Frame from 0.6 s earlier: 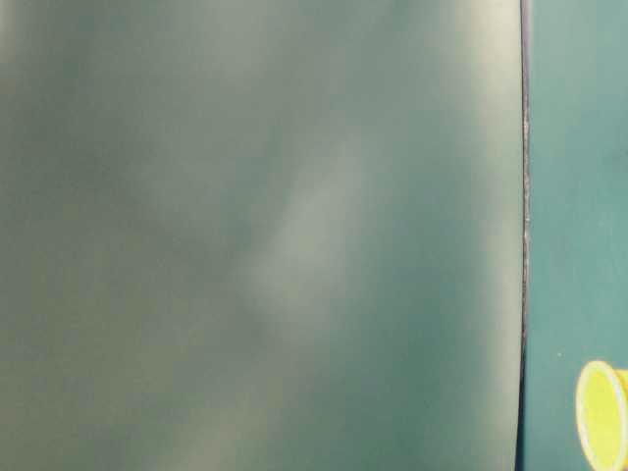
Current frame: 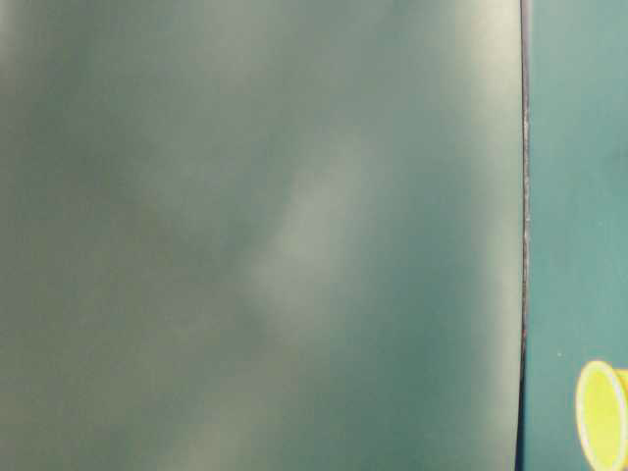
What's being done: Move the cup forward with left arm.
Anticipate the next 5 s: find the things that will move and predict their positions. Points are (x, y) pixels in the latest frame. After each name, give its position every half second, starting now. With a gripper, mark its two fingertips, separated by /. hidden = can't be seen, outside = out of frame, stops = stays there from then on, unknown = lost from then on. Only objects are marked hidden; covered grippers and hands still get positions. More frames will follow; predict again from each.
yellow cup: (605, 416) (605, 416) (605, 416) (605, 416) (605, 416) (605, 414) (605, 408) (602, 397) (608, 409) (618, 430) hidden
robot gripper: outside outside outside (498, 466)/(505, 469) (528, 464)/(538, 469) outside (610, 417)/(626, 461) (604, 405)/(626, 440) (614, 415)/(626, 455) (624, 444)/(626, 467) outside

